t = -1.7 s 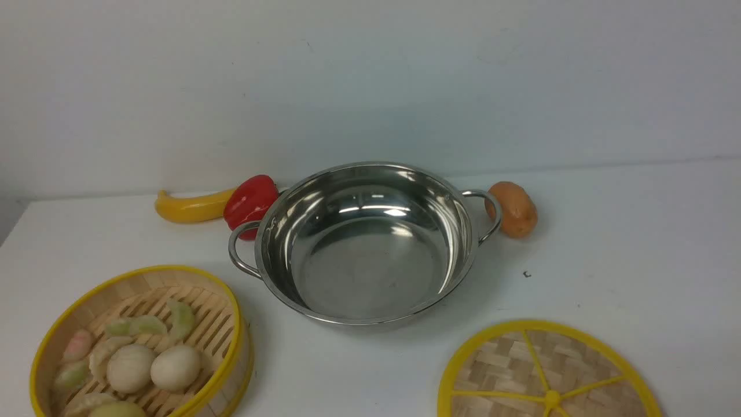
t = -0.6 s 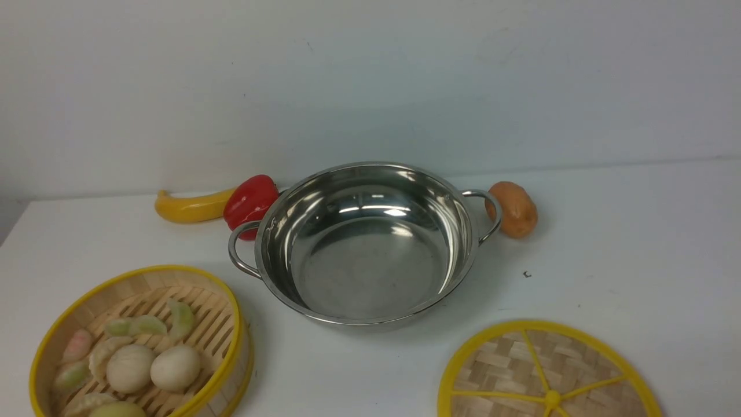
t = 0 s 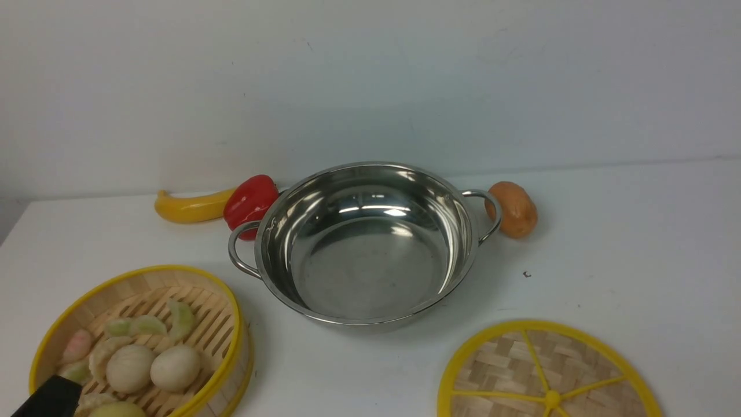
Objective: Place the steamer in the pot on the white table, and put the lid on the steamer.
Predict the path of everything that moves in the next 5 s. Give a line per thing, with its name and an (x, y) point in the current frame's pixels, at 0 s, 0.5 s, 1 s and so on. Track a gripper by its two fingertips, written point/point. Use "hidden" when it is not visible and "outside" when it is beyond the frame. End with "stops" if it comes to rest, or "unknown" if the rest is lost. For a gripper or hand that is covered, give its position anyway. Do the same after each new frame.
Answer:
bamboo steamer with dumplings: (141, 358) (141, 358) (141, 358) (141, 358) (141, 358) (130, 356) (93, 337) (112, 296) (234, 258) (355, 220) (364, 235)
robot's left gripper: (39, 389)/(37, 375) outside outside outside (7, 321)/(32, 310) (40, 357)/(61, 347) (10, 358)/(17, 355) outside (236, 140)/(242, 139) (289, 179)/(294, 179) (302, 204)/(307, 204)
robot's right gripper: outside outside outside outside (722, 348)/outside (722, 348)/outside (722, 361)/outside (722, 371)/outside (723, 376)/outside (724, 389)/outside (720, 388)/outside

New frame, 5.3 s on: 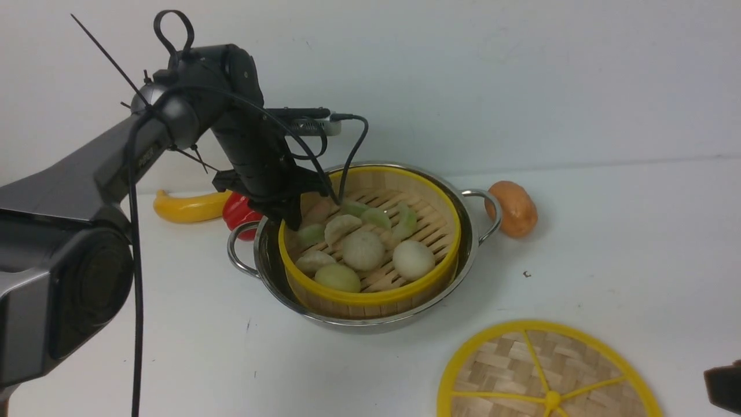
yellow-rimmed woven lid: (553, 407) (553, 407) (553, 407) (553, 407) (553, 407) (539, 389) (469, 301) (400, 212) (376, 195) (375, 212) (375, 229)
robot's left gripper: (307, 208)/(312, 208) (291, 200)/(321, 199) outside (42, 140)/(42, 140) (49, 375)/(51, 376) (62, 390)/(65, 390) (62, 389)/(64, 390) (62, 398)/(65, 399) (55, 399)/(58, 400) stops
robot's right gripper: (720, 388)/outside (720, 388)/outside (623, 362)/(643, 356) (566, 366)/(587, 352) (539, 382)/(560, 369) (537, 404)/(557, 391) (570, 390)/(583, 382) (402, 185)/(413, 180) (375, 178)/(386, 173) (369, 200)/(380, 194) (371, 209)/(380, 203)

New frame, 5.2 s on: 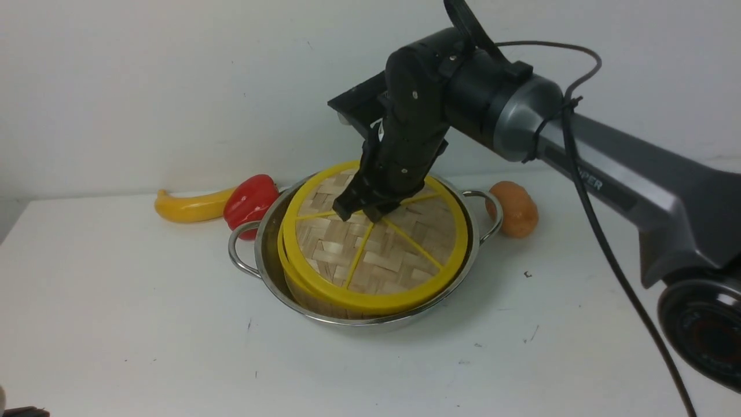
yellow-rimmed woven lid: (375, 236) (369, 233) (364, 224) (362, 218) (370, 206) (376, 207) (374, 216) (367, 227) (364, 229) stops
robot's right gripper: (370, 217)/(380, 210) (361, 207)/(370, 201) (357, 204)/(366, 197) (353, 194)/(361, 187) (362, 192)/(371, 184) (375, 190)/(384, 182) (370, 203)/(378, 196) (359, 205)/(367, 197) (354, 204)/(363, 197) (354, 213)/(362, 206) (347, 216)/(366, 200)

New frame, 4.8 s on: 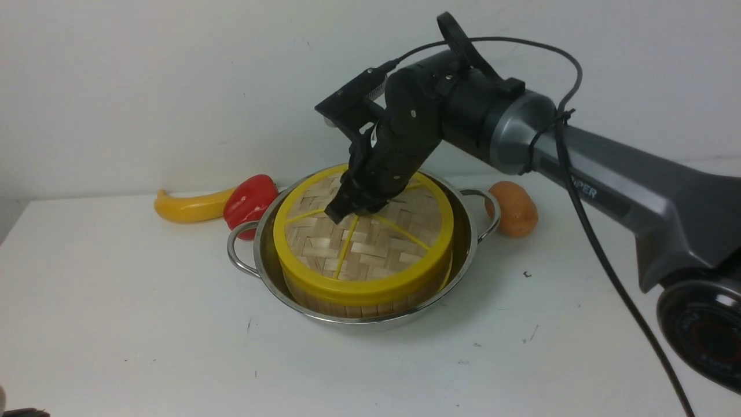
robot's left gripper: (52, 401)/(55, 402) (51, 403)/(54, 404) (32, 310)/(35, 311) (38, 304)/(41, 305) (39, 306)/(44, 307) (38, 306)/(45, 307) (38, 306)/(45, 307) outside outside stops
robot's right gripper: (353, 212)/(361, 205) (343, 205)/(386, 172) outside (732, 260)/(732, 260) outside outside outside outside outside outside outside

